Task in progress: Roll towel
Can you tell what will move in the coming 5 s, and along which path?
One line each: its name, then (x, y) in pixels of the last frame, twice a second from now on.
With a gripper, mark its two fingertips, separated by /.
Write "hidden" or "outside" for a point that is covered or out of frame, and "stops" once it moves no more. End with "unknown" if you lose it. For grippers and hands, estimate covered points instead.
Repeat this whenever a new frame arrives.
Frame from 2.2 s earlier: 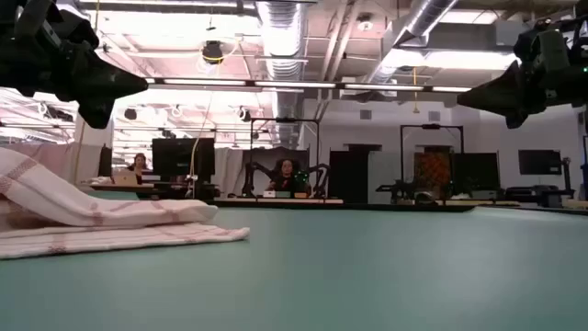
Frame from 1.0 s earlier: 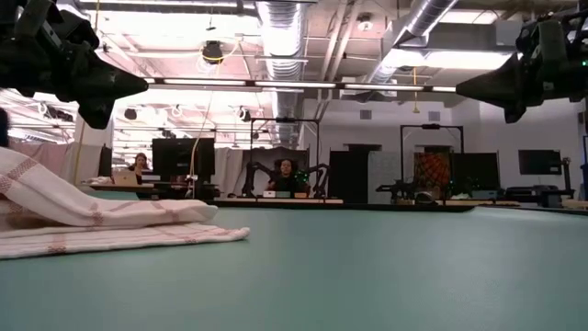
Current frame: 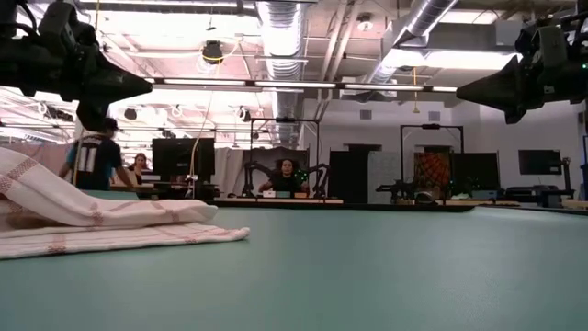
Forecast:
left gripper: (153, 86)/(151, 89) (149, 57)/(146, 53) (147, 35)/(142, 26) outside (68, 95)/(81, 53) outside outside outside outside outside outside
right gripper: (456, 92)/(458, 95) (454, 89)/(458, 84) (444, 69)/(449, 54) (407, 54)/(413, 37) (365, 80)/(367, 71) (351, 93)/(353, 88) (350, 94)/(352, 88) (352, 97)/(353, 91) (354, 100)/(354, 94) stops

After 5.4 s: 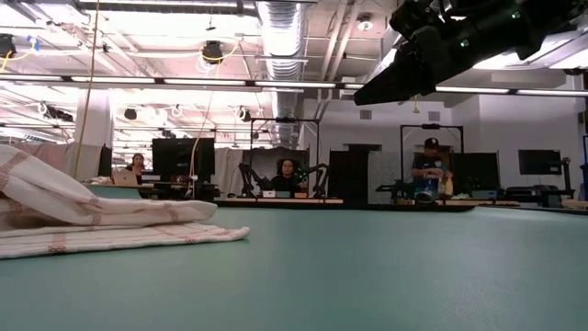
white towel with red checks: (75, 210) (75, 210) (75, 210) (75, 210) (75, 210) (75, 210) (79, 206) (88, 197) (132, 186) (168, 188) (179, 187)
left gripper: outside outside (15, 99)/(24, 97) outside outside outside outside (2, 53)/(13, 43) (111, 67)/(118, 63) (159, 80)/(165, 75) (174, 82)/(179, 78)
right gripper: (355, 102)/(355, 96) (354, 101)/(354, 95) (331, 112)/(331, 105) (314, 127)/(315, 121) (312, 140)/(312, 135) (311, 143)/(311, 138) (275, 135)/(277, 127) (195, 139)/(199, 123) (171, 80)/(174, 75) (183, 88)/(184, 85) (191, 90)/(192, 86)

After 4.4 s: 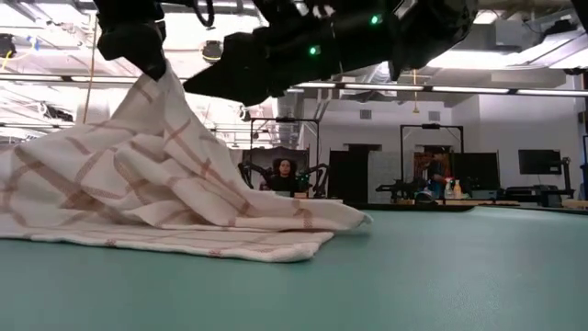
white towel with red checks: (165, 188) (176, 188) (191, 183) (206, 179) (242, 158) (293, 128) (300, 117) (288, 108) (300, 104) (320, 117) (302, 134)
left gripper: (156, 79)/(163, 74) (171, 82)/(176, 77) (187, 83)/(191, 79) (202, 83)/(206, 80) (229, 72)/(232, 69) (263, 53)/(266, 50) (255, 44)/(259, 42) (227, 34)/(231, 31) (225, 32)/(233, 28) (210, 35)/(221, 31) (163, 92)/(169, 89)
right gripper: (183, 88)/(185, 85) (182, 89)/(183, 85) (229, 95)/(226, 90) (275, 101)/(270, 95) (317, 78)/(311, 72) (354, 36)/(349, 30) (369, 45)/(362, 40) (358, 25)/(358, 21) (378, 40)/(372, 35) (390, 34)/(381, 29) (419, 51)/(416, 46)

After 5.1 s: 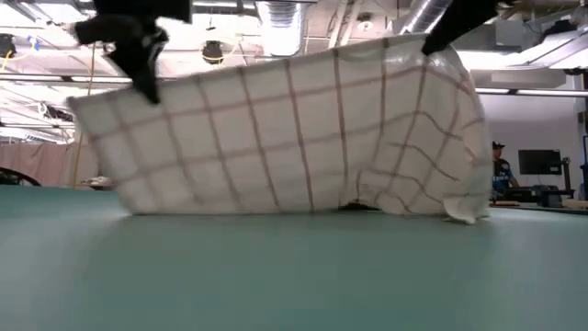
white towel with red checks: (299, 138) (257, 187) (266, 185) (269, 177) (266, 169) (278, 164) (321, 151) (304, 170) (271, 179) stops
left gripper: (153, 103)/(159, 100) (119, 140)/(124, 137) (155, 116)/(160, 114) (176, 90)/(180, 87) (190, 67)/(194, 64) (189, 68)/(193, 65) (177, 83)/(180, 81) (172, 91)/(176, 88) (161, 97)/(165, 95) stops
right gripper: (424, 54)/(423, 50) (446, 133)/(439, 123) (437, 143)/(430, 128) (412, 201)/(402, 180) (392, 222)/(385, 205) (401, 188)/(397, 183) (439, 75)/(436, 71) (444, 121)/(437, 116) (496, 187)/(479, 182) (512, 211)/(501, 206) (527, 234)/(523, 230)

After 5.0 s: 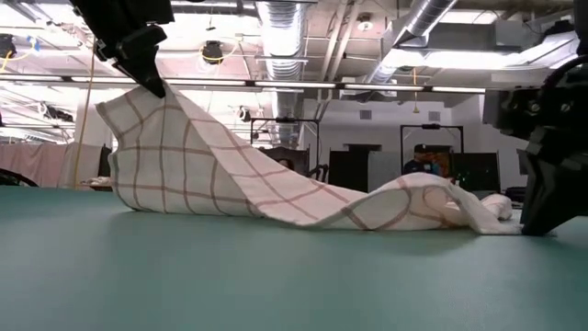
white towel with red checks: (271, 182) (268, 182) (271, 179) (283, 183) (293, 157) (286, 181) (291, 185) (298, 190) (295, 199) (289, 207) (289, 209)
left gripper: (161, 97)/(165, 95) (140, 105)/(144, 102) (51, 107)/(57, 104) outside (57, 24)/(64, 22) (105, 90)/(110, 87) (140, 112)/(144, 110) (153, 129)/(158, 127) (145, 155)/(150, 153) (141, 160)/(146, 156) (121, 109)/(133, 108)
right gripper: (527, 234)/(523, 230) (551, 159)/(546, 155) outside outside outside (515, 124)/(510, 122) (503, 131)/(498, 129) (529, 153)/(524, 151) (519, 158)/(515, 156) (518, 155)/(522, 153) (500, 113)/(495, 108)

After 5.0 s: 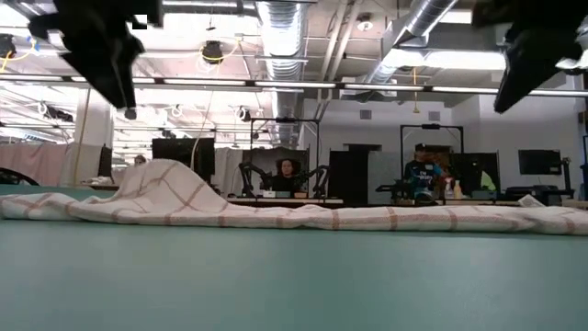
white towel with red checks: (289, 209) (289, 210) (289, 211) (289, 211) (289, 211) (289, 211) (293, 210) (305, 198) (312, 166) (295, 124) (299, 106)
left gripper: (121, 109)/(133, 108) (86, 151)/(109, 144) (46, 155)/(77, 149) (26, 188)/(39, 184) (5, 216)/(32, 197) (16, 211)/(28, 198) (26, 204)/(33, 199) (58, 156)/(65, 152) (110, 69)/(116, 66) (157, 47)/(163, 44) (151, 67)/(159, 63)
right gripper: (500, 113)/(495, 108) outside outside outside (586, 200)/(571, 183) (586, 217)/(579, 210) outside outside (479, 80)/(474, 76) (430, 50)/(425, 47) (435, 76)/(426, 73)

